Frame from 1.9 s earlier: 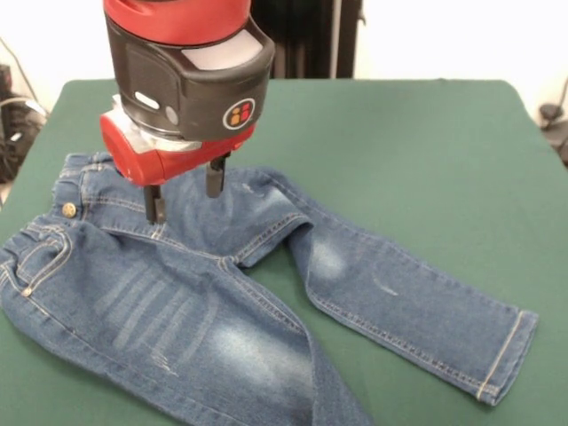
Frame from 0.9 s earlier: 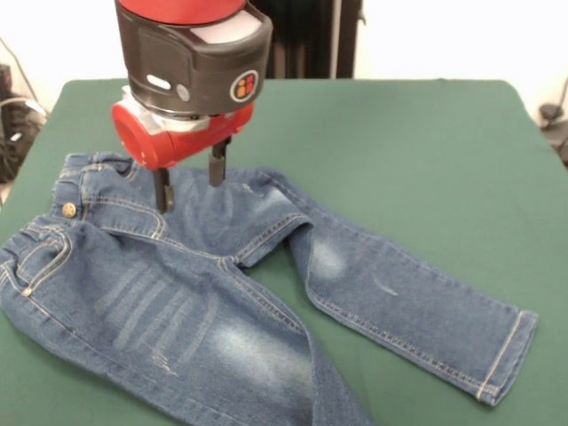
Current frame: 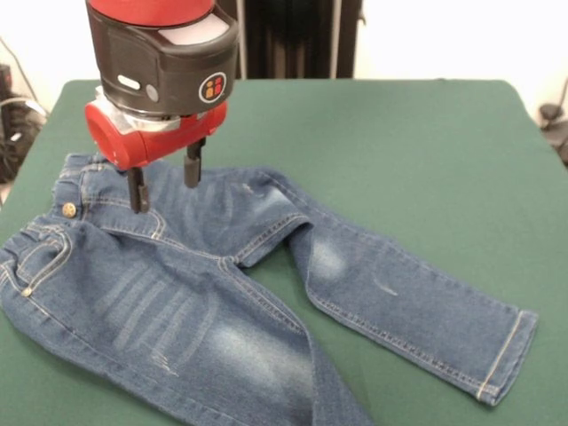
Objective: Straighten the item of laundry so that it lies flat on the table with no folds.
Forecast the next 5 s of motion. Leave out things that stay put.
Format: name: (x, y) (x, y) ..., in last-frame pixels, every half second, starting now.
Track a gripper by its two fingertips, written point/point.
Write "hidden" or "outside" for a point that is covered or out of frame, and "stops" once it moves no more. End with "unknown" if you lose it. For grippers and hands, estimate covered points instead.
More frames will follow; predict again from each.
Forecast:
gripper: (144, 204)/(181, 185) (111, 189)/(149, 172) (70, 174)/(110, 159) (75, 191)/(114, 177) (116, 212)/(150, 196) (124, 213)/(157, 196) (110, 189)/(143, 173) (101, 169)/(134, 154) (102, 188)/(133, 173) (107, 196)/(135, 181) (99, 193)/(128, 178)

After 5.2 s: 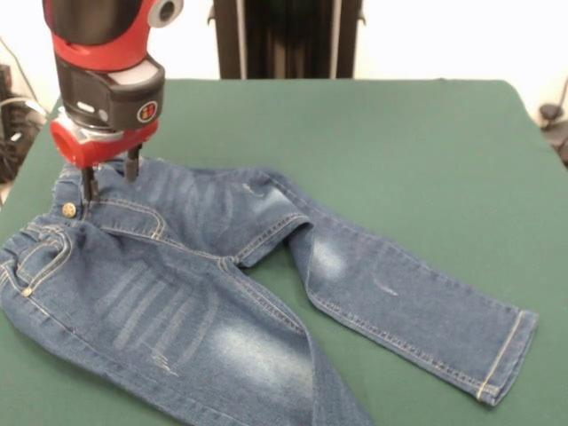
blue denim jeans: (233, 288) (232, 288) (228, 290) (226, 293) (226, 293) (218, 292) (194, 287) (186, 285) stops
gripper: (95, 194)/(124, 179) (86, 211)/(114, 196) (79, 227)/(107, 212) (87, 226)/(88, 225) (86, 225)/(87, 225) (78, 221)/(79, 220) (44, 198)/(45, 198) (39, 192)/(39, 191) (42, 199)/(42, 199) (21, 205)/(54, 194) (16, 206)/(50, 195)

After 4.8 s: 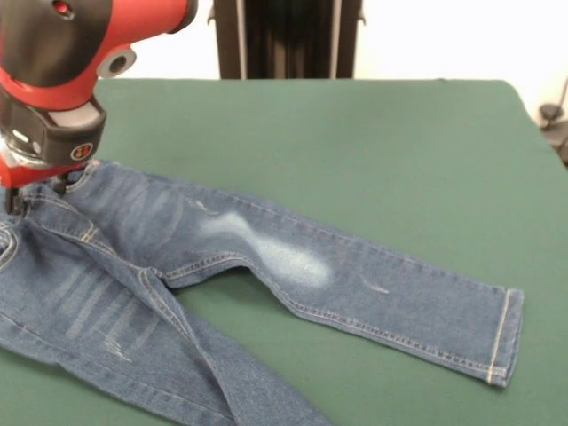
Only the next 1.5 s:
gripper: (16, 206)/(49, 195) (27, 205)/(61, 195) (52, 206)/(88, 195) (63, 218)/(102, 206)

